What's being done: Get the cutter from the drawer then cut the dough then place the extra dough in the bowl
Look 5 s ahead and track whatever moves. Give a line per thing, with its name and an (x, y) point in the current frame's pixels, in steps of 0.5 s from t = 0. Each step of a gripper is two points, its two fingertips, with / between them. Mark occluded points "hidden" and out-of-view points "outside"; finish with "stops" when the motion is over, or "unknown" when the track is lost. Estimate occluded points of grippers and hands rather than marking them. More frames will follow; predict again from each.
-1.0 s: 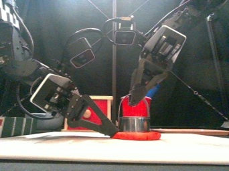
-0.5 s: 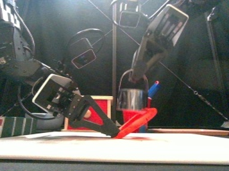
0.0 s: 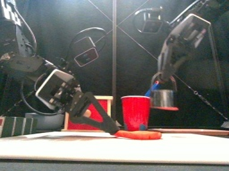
metal cutter with handle: (163, 95) (174, 109) (185, 122) stops
red dough: (138, 135) (136, 130) (135, 125) (126, 133) (124, 135) (124, 135) (124, 135) (124, 135) (124, 116) (107, 88) (80, 74)
robot's left gripper: (111, 109)/(110, 108) (111, 103)/(110, 101) (112, 95)/(109, 93) (109, 90)/(104, 85) (116, 107)/(116, 107) (117, 124)/(115, 126) (117, 126)/(116, 129) (117, 128)/(116, 130) (120, 95)/(119, 93) (97, 66)/(96, 63) (71, 60)/(72, 57)
robot's right gripper: (175, 85)/(171, 88) (181, 93)/(176, 99) (175, 86)/(168, 95) (170, 82)/(164, 93) (166, 81)/(161, 91) (164, 81)/(159, 91) (164, 81)/(159, 91) (164, 81)/(159, 91) (164, 81)/(159, 91) (157, 76)/(153, 86) (131, 65)/(130, 74)

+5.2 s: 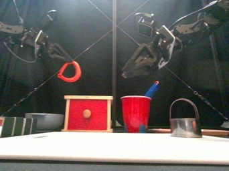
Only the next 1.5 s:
red dough: (70, 71) (51, 92) (46, 101) hidden
robot's left gripper: (61, 66)/(63, 63) (47, 86)/(50, 82) (40, 92)/(49, 84) (45, 87)/(51, 80)
robot's right gripper: (124, 66)/(124, 74) (117, 63)/(118, 72) (114, 57)/(115, 67) (112, 56)/(113, 65)

